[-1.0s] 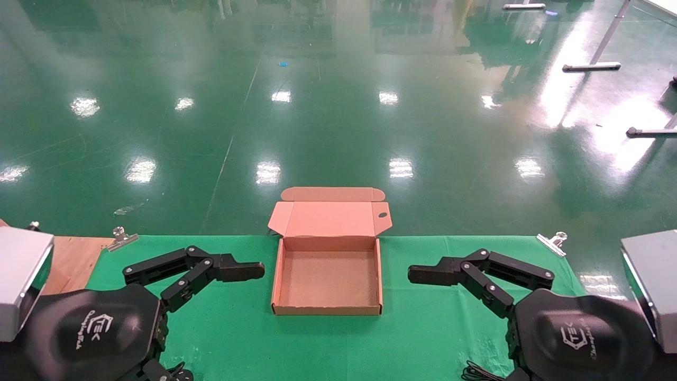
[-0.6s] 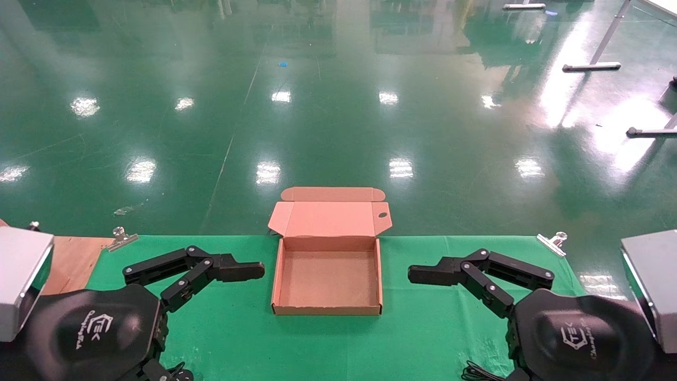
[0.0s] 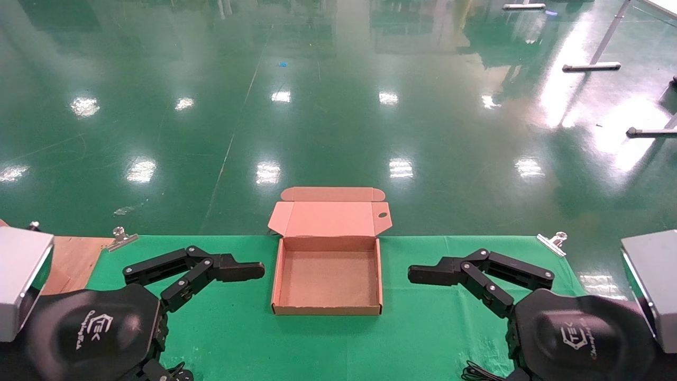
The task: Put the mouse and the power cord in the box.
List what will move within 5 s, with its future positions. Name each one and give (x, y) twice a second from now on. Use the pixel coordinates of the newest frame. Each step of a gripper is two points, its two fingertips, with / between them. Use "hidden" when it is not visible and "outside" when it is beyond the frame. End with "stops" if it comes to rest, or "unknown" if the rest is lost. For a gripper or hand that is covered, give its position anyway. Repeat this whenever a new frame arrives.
black bundled power cord: (158, 376) (158, 376) (158, 376) (158, 376) (158, 376) (158, 376) (158, 376) (159, 377) (163, 352) (196, 279) (264, 192)
black wired mouse: (483, 376) (483, 376) (483, 376) (483, 376) (483, 376) (483, 376) (483, 376) (483, 378) (490, 357) (465, 296) (378, 221)
robot's left gripper: (250, 379)/(253, 283) outside/(257, 299) outside/(223, 342) outside/(154, 351) outside/(147, 360) outside/(146, 361) outside/(146, 370) outside (153, 367)/(155, 355) (198, 255)/(201, 245) (264, 178)/(268, 168)
robot's right gripper: outside/(416, 302) outside/(414, 330) outside/(453, 359) outside/(488, 358) outside/(490, 358) outside/(490, 362) outside/(493, 375) outside (478, 357)/(477, 354) (435, 261)/(434, 258) (374, 192)/(374, 190)

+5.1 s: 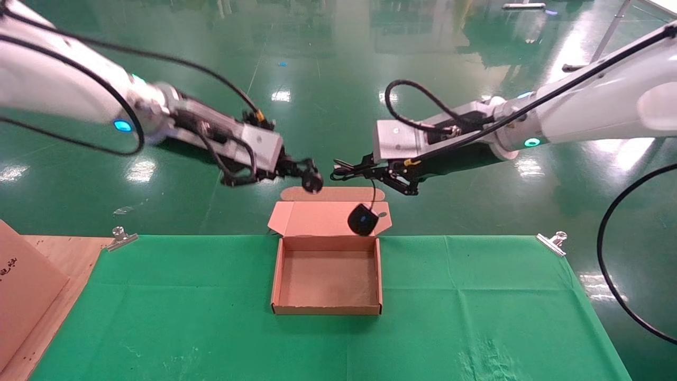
black bundled power cord: (277, 175) (321, 195) (337, 256) (343, 265) (345, 273) stops
black wired mouse: (361, 206) (389, 224) (404, 235) (402, 231) (376, 237) (329, 249) (303, 268) (319, 278) stops
robot's left gripper: (275, 180)/(279, 170) (312, 196)/(312, 187) (332, 256)/(332, 248) (336, 265)/(337, 255) (323, 256)/(322, 236) (264, 242)/(256, 207) (223, 255)/(211, 215) (223, 261)/(211, 222) (224, 261)/(212, 221) (241, 254)/(225, 213) (255, 253)/(238, 207)
robot's right gripper: (369, 189)/(369, 187) (380, 190)/(379, 187) (400, 197)/(400, 195) (398, 205)/(397, 203) (366, 210)/(366, 208) (323, 215)/(323, 213) (300, 245)/(300, 243) (328, 267)/(328, 265) (328, 270)/(328, 264) (320, 292)/(324, 271) (321, 306)/(334, 266)

